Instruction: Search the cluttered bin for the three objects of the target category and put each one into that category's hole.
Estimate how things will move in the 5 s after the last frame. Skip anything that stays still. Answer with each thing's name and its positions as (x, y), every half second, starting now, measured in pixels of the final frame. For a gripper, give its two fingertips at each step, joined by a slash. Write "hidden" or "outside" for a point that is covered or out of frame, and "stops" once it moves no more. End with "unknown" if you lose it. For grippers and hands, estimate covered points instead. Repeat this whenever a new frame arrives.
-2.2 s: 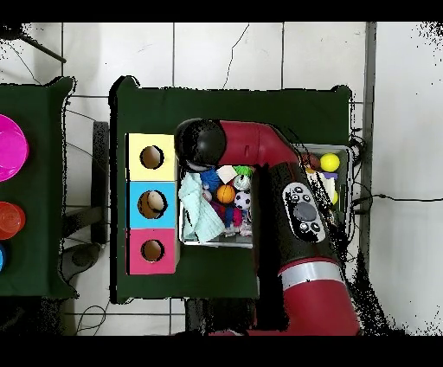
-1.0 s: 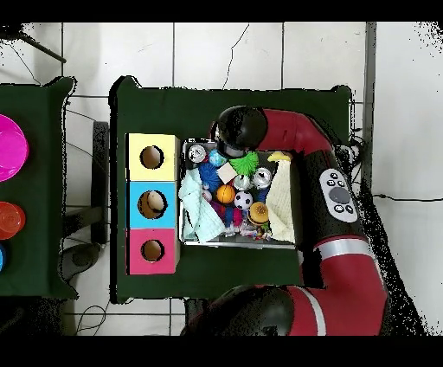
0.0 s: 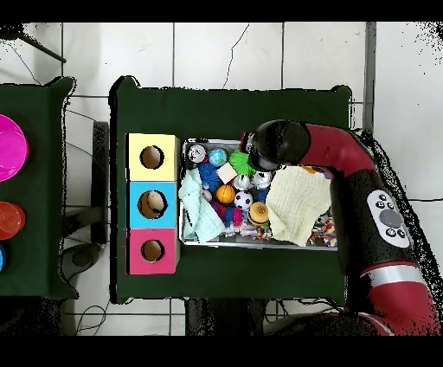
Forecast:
gripper: (248, 145)/(261, 148) (245, 146)/(258, 148) (237, 143)/(250, 144) (238, 143)/(251, 143) (247, 139)/(261, 140) (257, 138)/(270, 139) (255, 140)/(268, 141) (256, 139)/(268, 140) (257, 139)/(270, 140) (262, 140)/(275, 141) (269, 144)/(282, 145)

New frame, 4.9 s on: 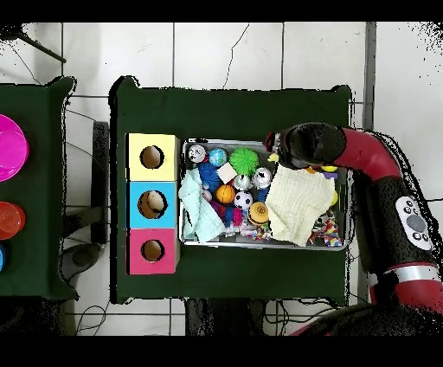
gripper: (268, 143)/(280, 144) (274, 146)/(286, 148) (274, 152)/(286, 153) (269, 158)/(281, 158) (271, 153)/(283, 154) (276, 154)/(277, 154) (277, 154)/(277, 154) (273, 156)/(273, 156) (259, 161)/(259, 161) (253, 163)/(253, 163) (253, 175)/(253, 175)

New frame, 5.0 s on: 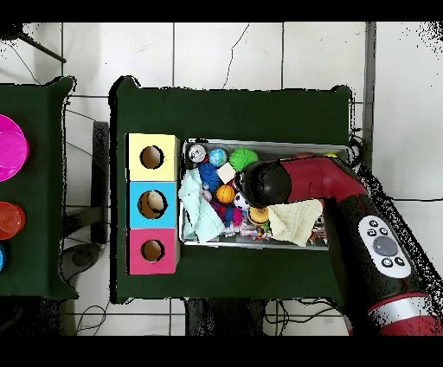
gripper: (253, 175)/(253, 175) (249, 190)/(249, 190) (237, 212)/(237, 212) (224, 234)/(224, 234) (206, 258)/(206, 258) (177, 281)/(177, 281) (133, 301)/(133, 301) (145, 293)/(145, 293) (181, 278)/(181, 278) (180, 283)/(180, 283) (173, 284)/(173, 284)

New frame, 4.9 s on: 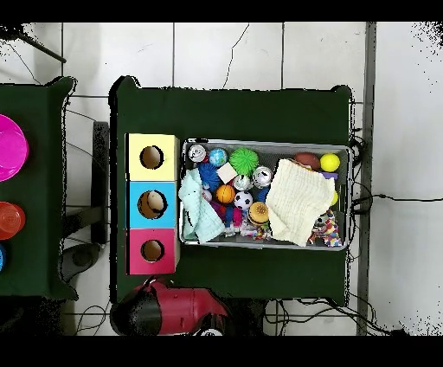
gripper: (173, 284)/(174, 284) (172, 283)/(172, 283) (170, 284)/(170, 284) (164, 289)/(164, 289) (161, 283)/(161, 283) (156, 273)/(156, 273) (147, 262)/(147, 262) (144, 255)/(144, 255) (147, 251)/(147, 251) (153, 244)/(153, 244) (159, 241)/(160, 241)

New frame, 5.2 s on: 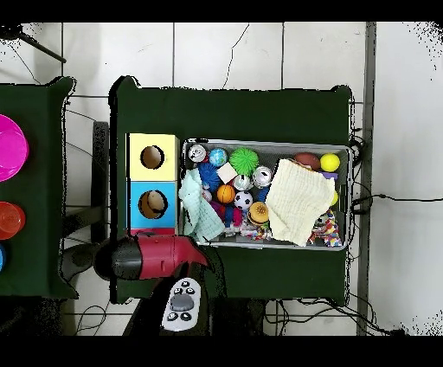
gripper: (161, 241)/(161, 241) (158, 242)/(163, 244) (157, 242)/(162, 244) (154, 243)/(160, 244) (154, 243)/(154, 243) (154, 242)/(154, 242) (154, 243)/(154, 243) (152, 229)/(152, 229) (167, 211)/(167, 211) (187, 204)/(187, 204) (192, 206)/(192, 206)

